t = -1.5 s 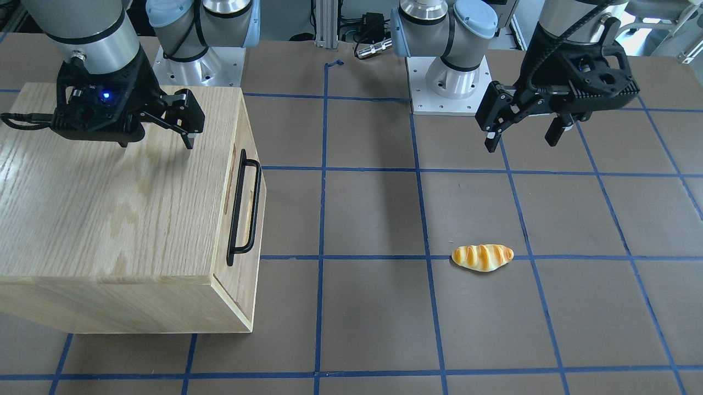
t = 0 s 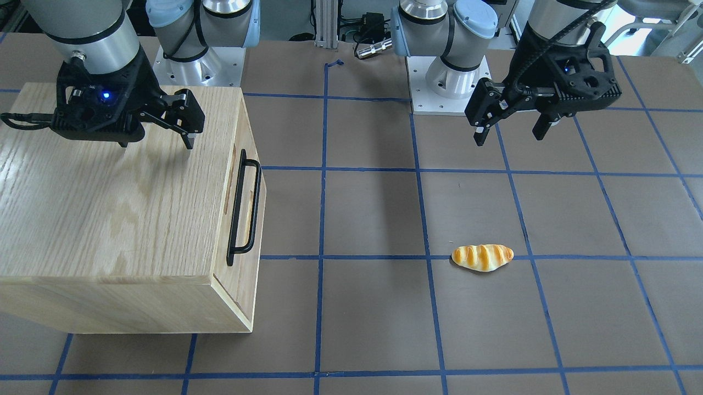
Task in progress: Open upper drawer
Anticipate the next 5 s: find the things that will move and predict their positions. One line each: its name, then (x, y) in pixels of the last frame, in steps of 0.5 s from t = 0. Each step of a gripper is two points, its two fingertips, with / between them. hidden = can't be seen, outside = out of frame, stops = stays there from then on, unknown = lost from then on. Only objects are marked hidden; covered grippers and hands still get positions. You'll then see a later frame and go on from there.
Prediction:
robot's left gripper: (532, 135)/(478, 141) (527, 132)/(473, 137) (515, 137)/(462, 139) (468, 166)/(415, 167) (400, 197)/(349, 201) (347, 216)/(294, 215) (323, 223)/(271, 220) (308, 221)/(258, 219) (300, 218)/(250, 216) (295, 221)/(246, 218) (298, 225)/(248, 220)

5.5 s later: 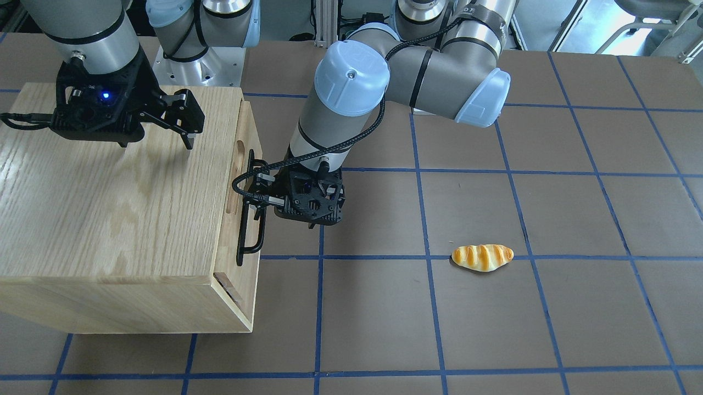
wooden upper drawer with black handle: (171, 202) (188, 202) (205, 202) (222, 202) (262, 202) (286, 202) (289, 202) stops
robot's left gripper: (308, 226)/(258, 219) (314, 225)/(265, 217) (335, 227)/(286, 219) (368, 231)/(320, 226) (396, 235)/(350, 235) (417, 235)/(372, 237) (433, 219)/(390, 223) (490, 180)/(443, 183) (535, 140)/(482, 145) (521, 139)/(466, 142) (520, 138)/(465, 139)

